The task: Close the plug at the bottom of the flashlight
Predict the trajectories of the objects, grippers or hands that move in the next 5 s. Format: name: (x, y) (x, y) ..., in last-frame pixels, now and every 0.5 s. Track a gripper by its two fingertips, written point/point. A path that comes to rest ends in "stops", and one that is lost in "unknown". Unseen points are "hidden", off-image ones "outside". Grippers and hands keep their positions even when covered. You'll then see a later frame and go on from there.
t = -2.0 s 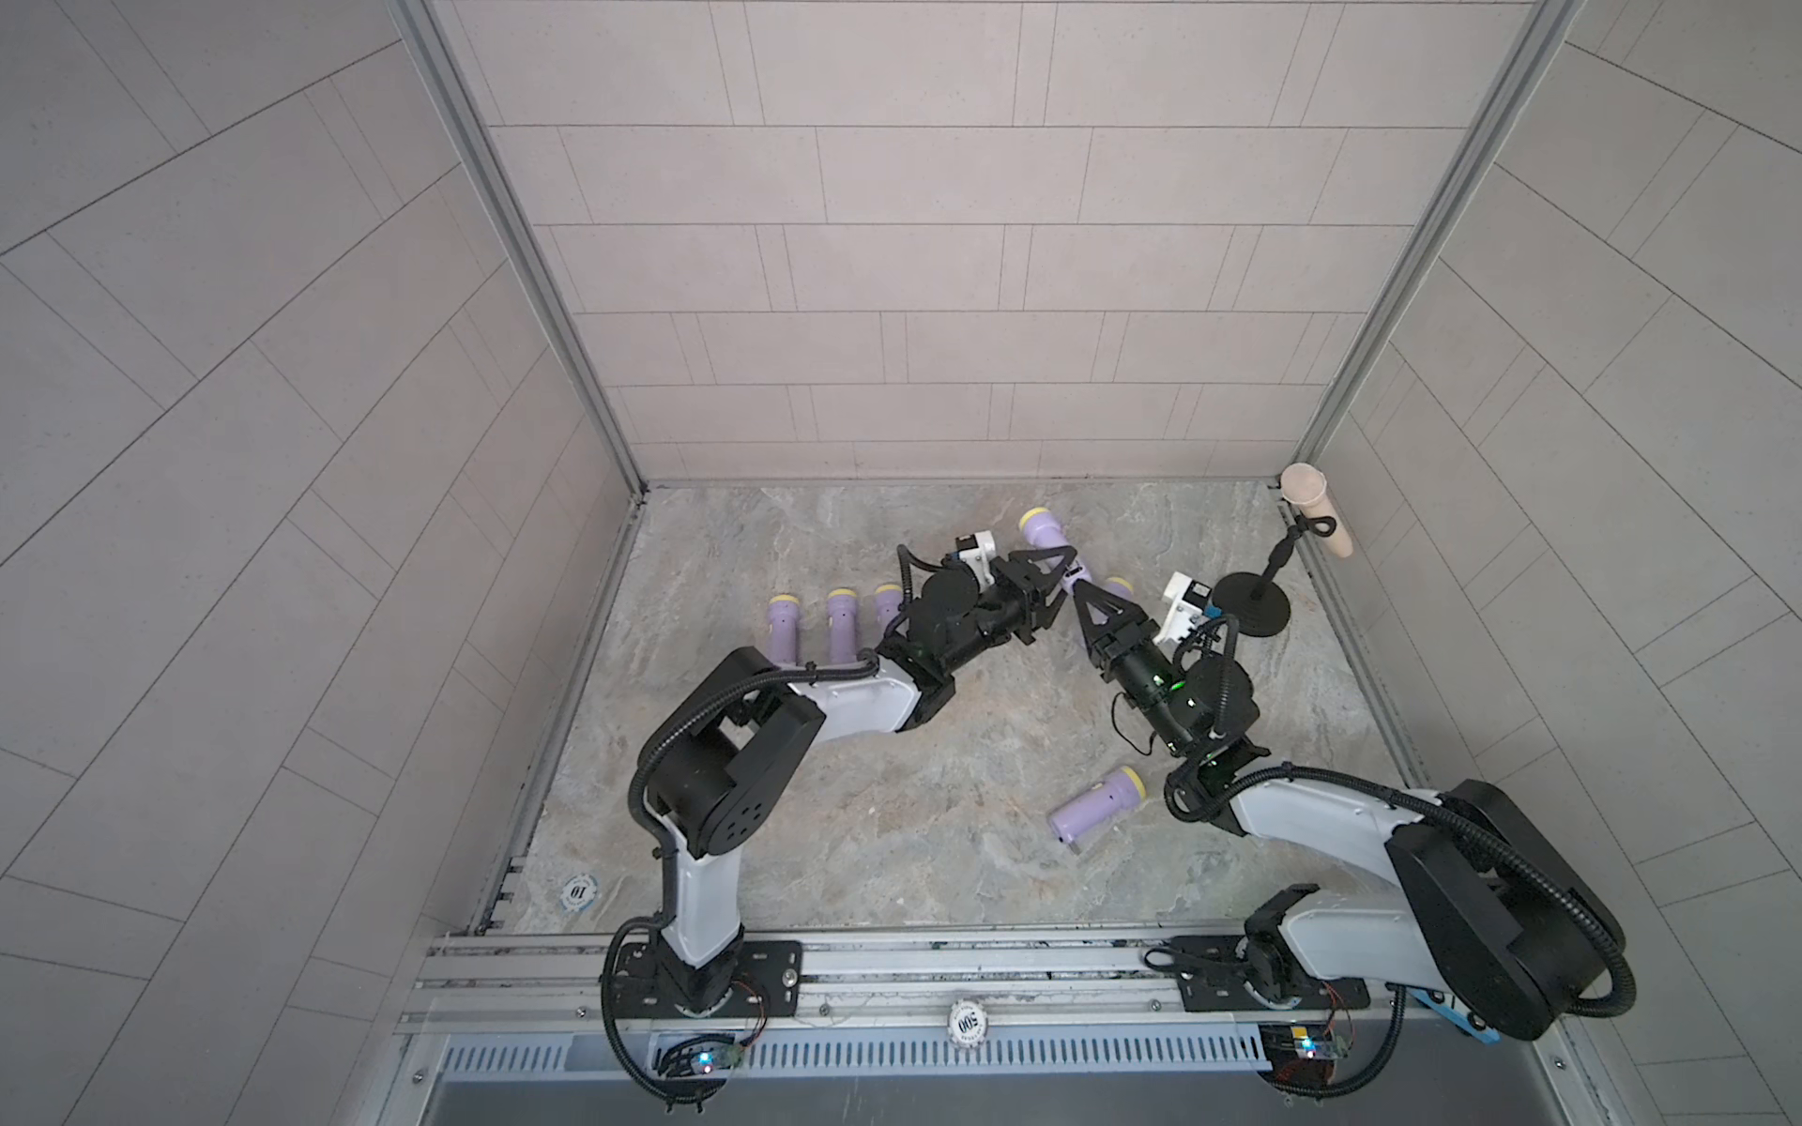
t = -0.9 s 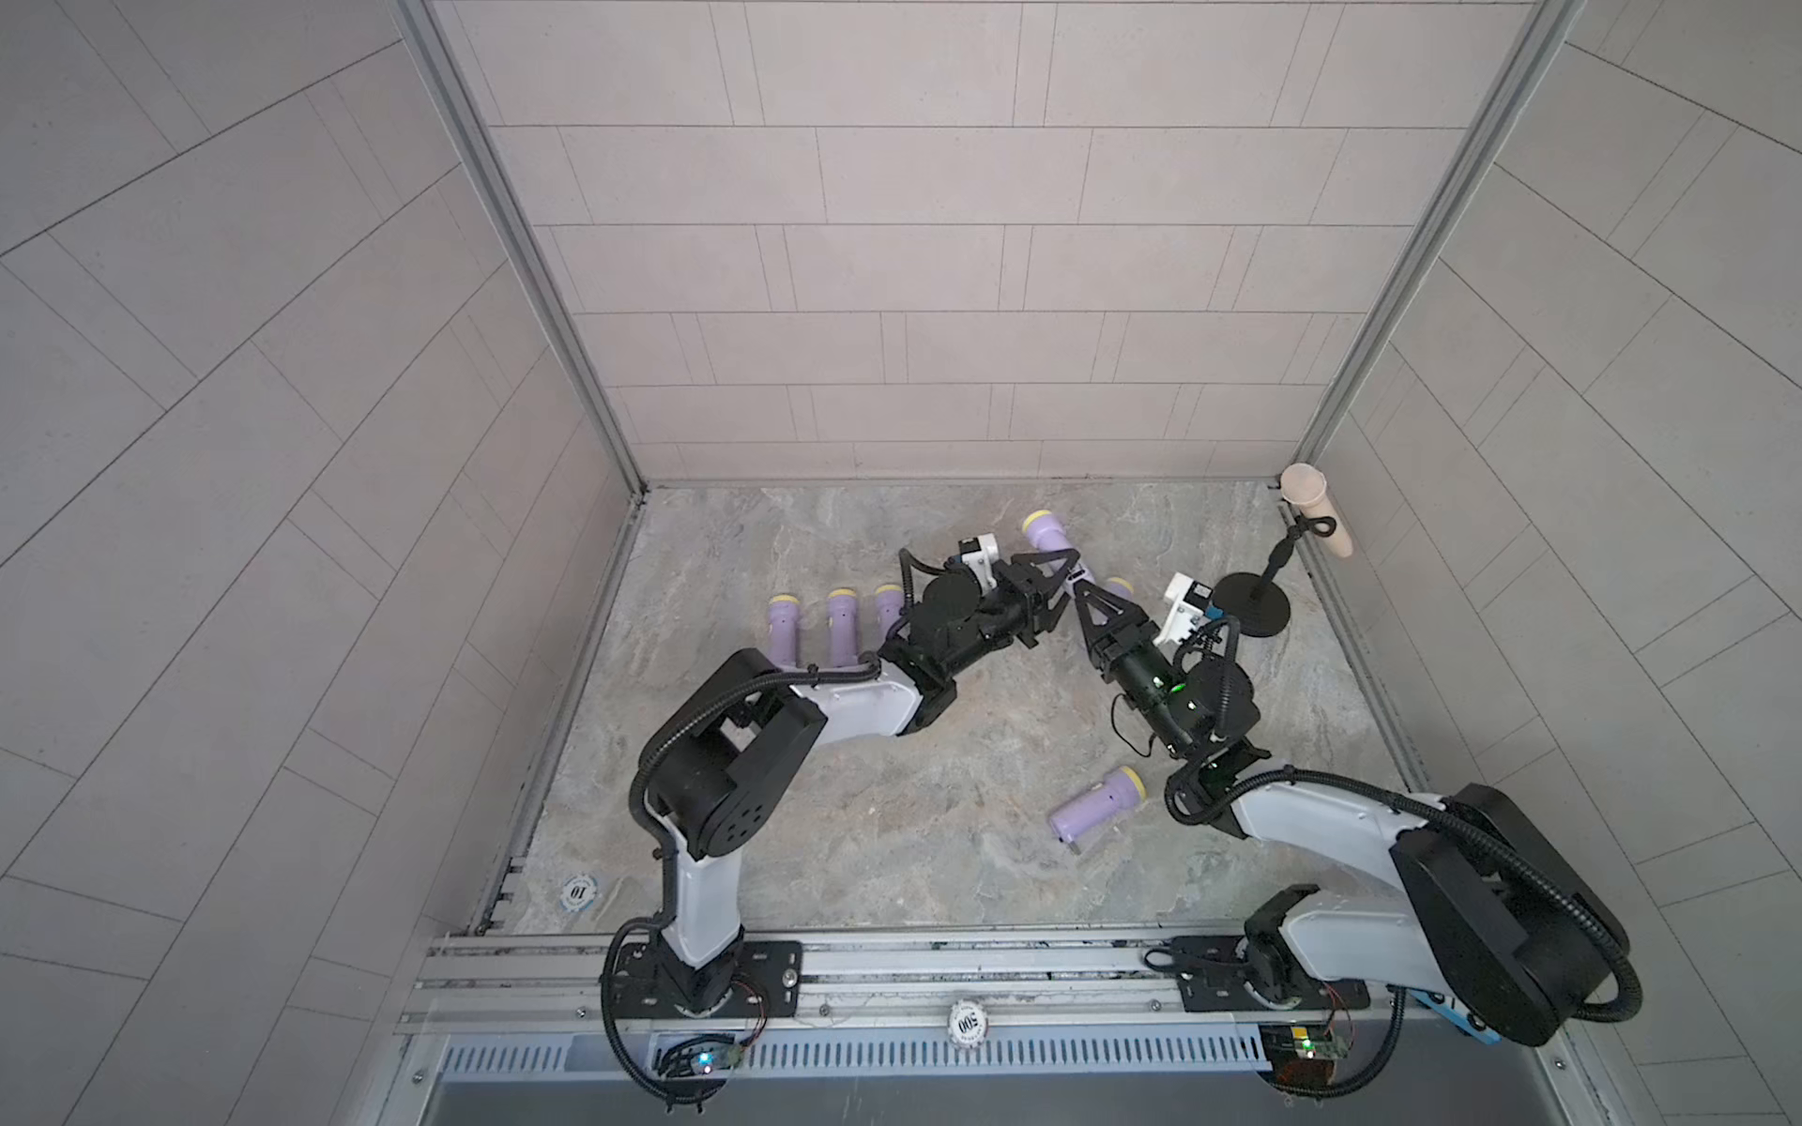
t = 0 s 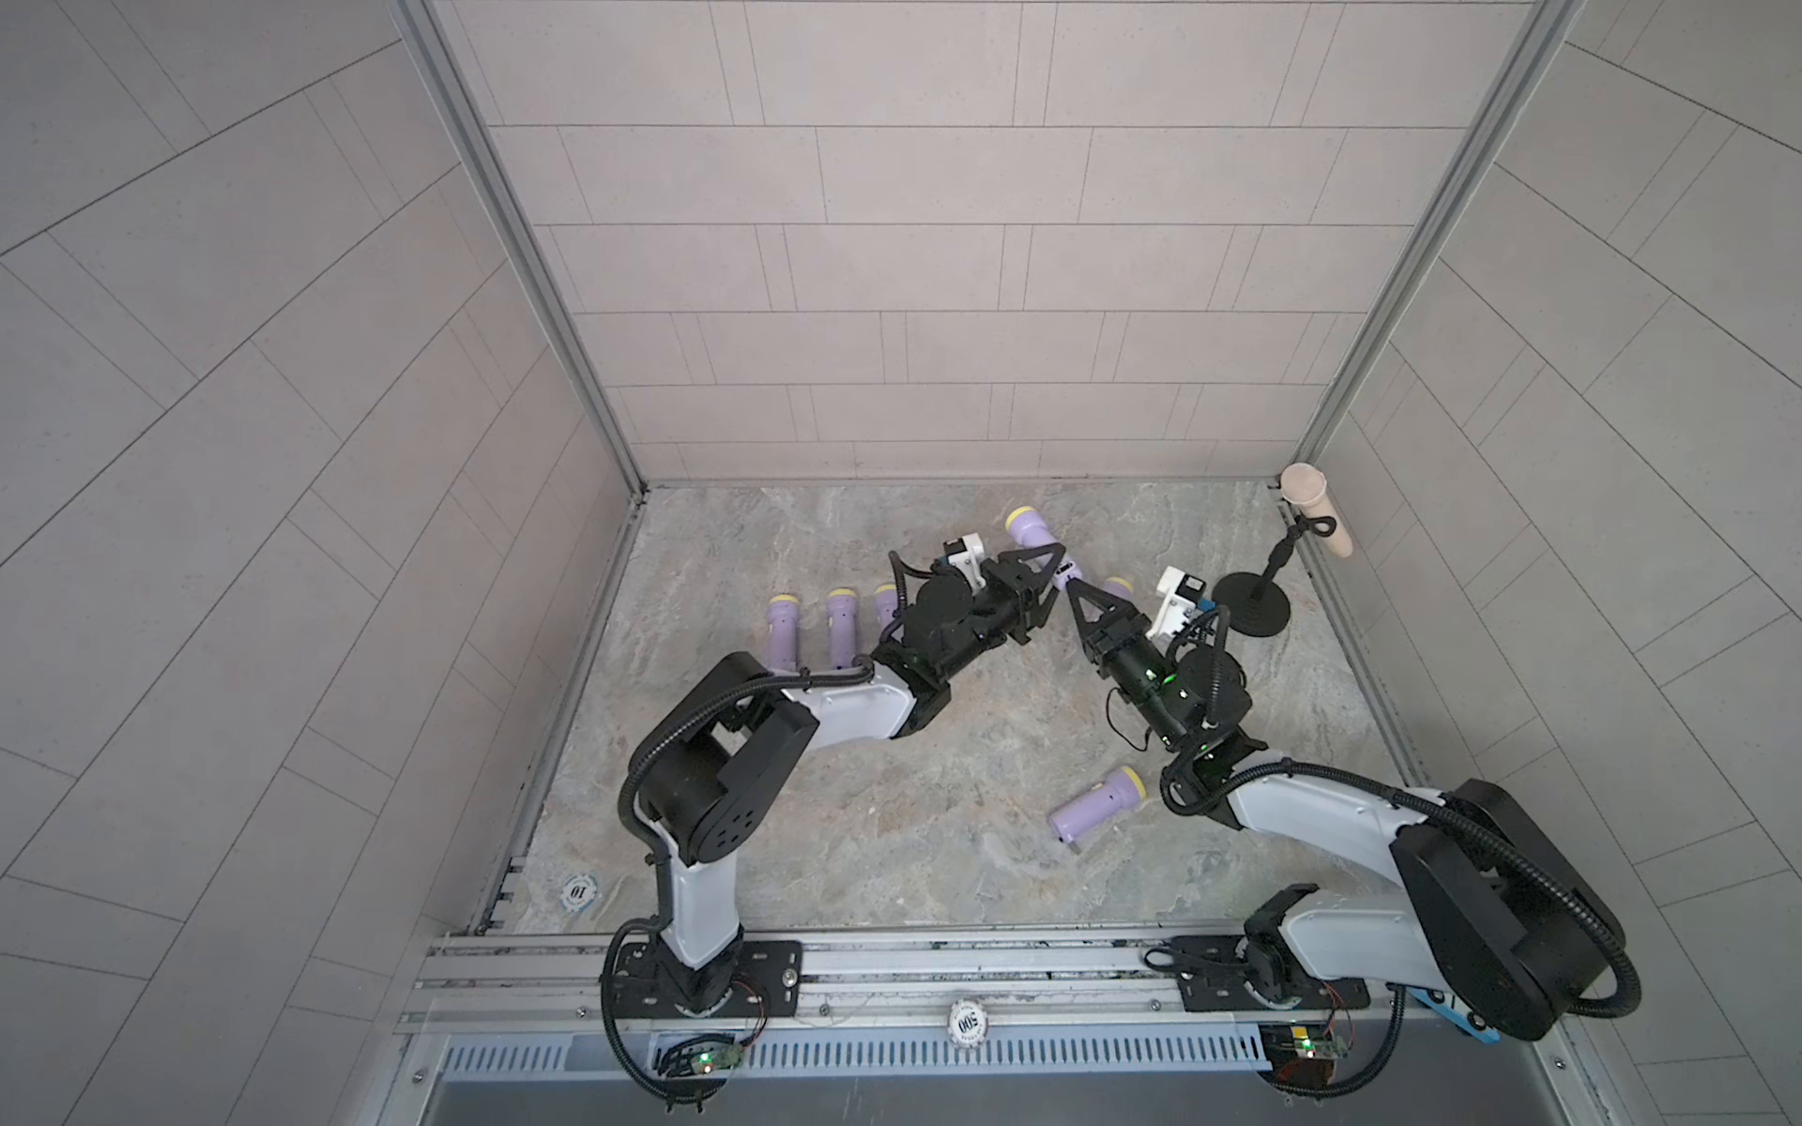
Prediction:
purple flashlight with yellow rim: (1045, 549) (1042, 549) (1039, 552) (1032, 557) (1033, 562) (1046, 570) (1045, 579) (1008, 592) (979, 615) stops
left gripper: (1064, 546)/(1053, 577) (1062, 546)/(1050, 577) (1059, 552)/(1048, 580) (1054, 554)/(1042, 585) (1055, 559)/(1044, 588) (1070, 570)/(1054, 598) (1070, 579)/(1051, 607) (1028, 599)/(1001, 615) (999, 623)/(964, 628) (992, 632)/(955, 633) (987, 631)/(950, 631)
right gripper: (1064, 583)/(1073, 577) (1064, 583)/(1073, 577) (1064, 588)/(1073, 583) (1059, 591)/(1068, 585) (1061, 596)/(1070, 590) (1076, 607)/(1085, 601) (1115, 623)/(1119, 605) (1135, 664)/(1128, 617) (1144, 695)/(1131, 640) (1141, 712)/(1125, 656) (1138, 717)/(1121, 661)

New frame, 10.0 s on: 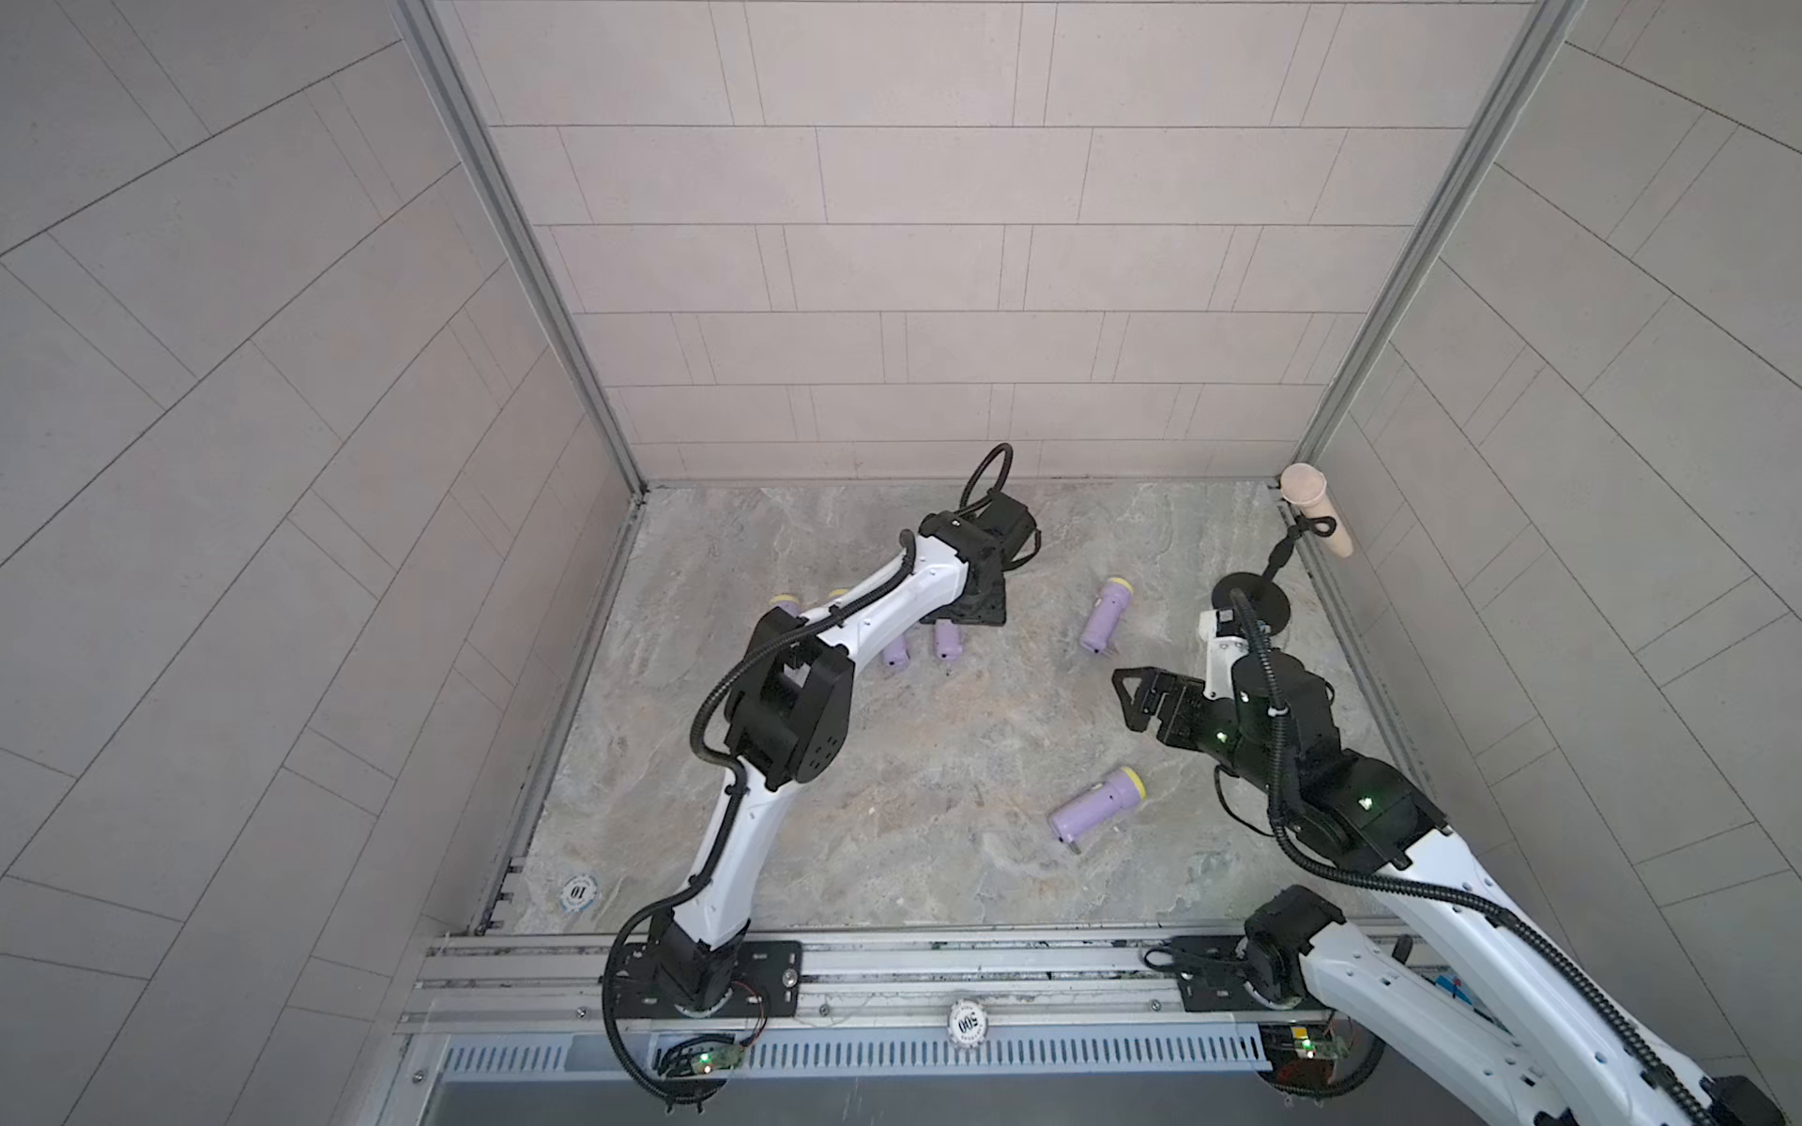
left gripper: (1002, 616)/(932, 616) (1031, 633)/(969, 622) (1005, 670)/(946, 659) (969, 729)/(901, 701) (955, 791)/(864, 732) (969, 803)/(904, 755) (975, 803)/(912, 752) (979, 805)/(914, 754) stops
right gripper: (1132, 729)/(1115, 673) (1143, 738)/(1135, 687) (1129, 768)/(1123, 723) (1107, 828)/(1078, 788) (1101, 833)/(1067, 794) (1094, 831)/(1060, 796) (1090, 830)/(1059, 797) (1090, 830)/(1059, 797) (1090, 828)/(1061, 797) stops

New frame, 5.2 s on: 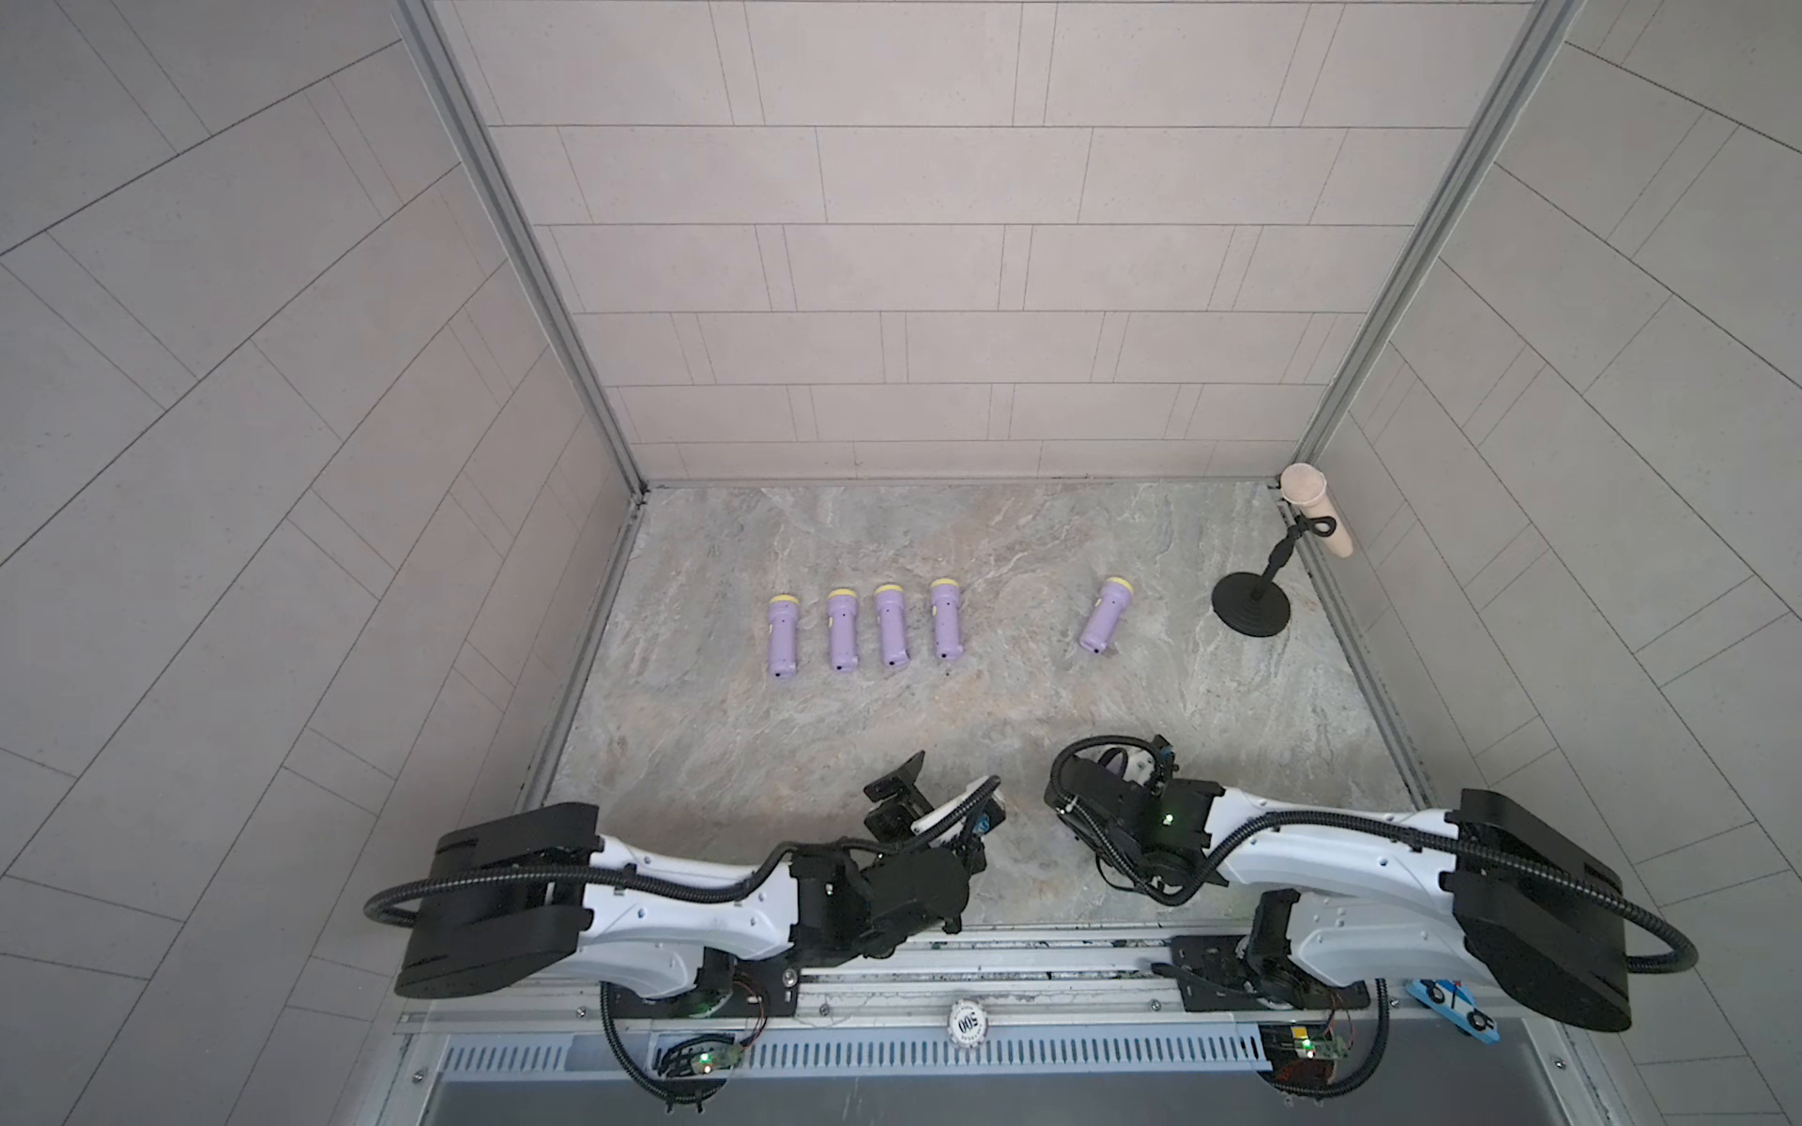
purple flashlight with yellow rim: hidden hidden hidden (1128, 789) (1182, 732) (1175, 708) stops
left gripper: (997, 802)/(926, 749) (1001, 799)/(930, 748) (1004, 799)/(933, 746) (1019, 799)/(946, 744) (1078, 799)/(1011, 732) (1134, 797)/(1074, 724) (1141, 784)/(1090, 717) (1152, 778)/(1105, 715) (1158, 772)/(1114, 715) stops
right gripper: (1098, 822)/(1078, 797) (1102, 820)/(1082, 795) (1106, 816)/(1086, 790) (1126, 806)/(1102, 778) (1185, 752)/(1157, 726) (1177, 733)/(1149, 708) stops

